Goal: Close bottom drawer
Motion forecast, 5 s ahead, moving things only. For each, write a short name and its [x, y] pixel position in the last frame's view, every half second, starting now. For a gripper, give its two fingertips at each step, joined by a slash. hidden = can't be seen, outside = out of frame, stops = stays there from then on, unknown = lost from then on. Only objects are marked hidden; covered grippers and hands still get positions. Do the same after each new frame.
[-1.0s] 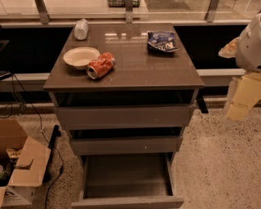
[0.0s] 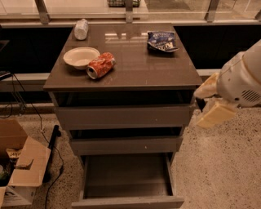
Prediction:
robot gripper with yellow fingers: [195, 95]/[199, 124] [179, 129]/[179, 137] [172, 152]/[172, 156] [170, 159]/[171, 162] [169, 165]/[170, 168] [167, 172]/[168, 175] [166, 179]/[166, 182] [164, 185]/[166, 188] [166, 189]/[167, 193] stops

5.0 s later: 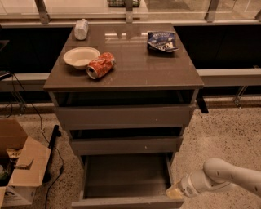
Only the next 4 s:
grey bottom drawer: [128, 182] [128, 182] [128, 182] [127, 181] [127, 175] [127, 168] [127, 167] [127, 165] [126, 160]
robot gripper with yellow fingers: [166, 191]/[167, 194] [164, 197]/[166, 200] [163, 204]/[164, 207] [160, 204]/[162, 207] [157, 201]/[159, 204] [155, 197]/[157, 201] [153, 196]/[155, 199] [149, 187]/[151, 191] [148, 181]/[150, 184]

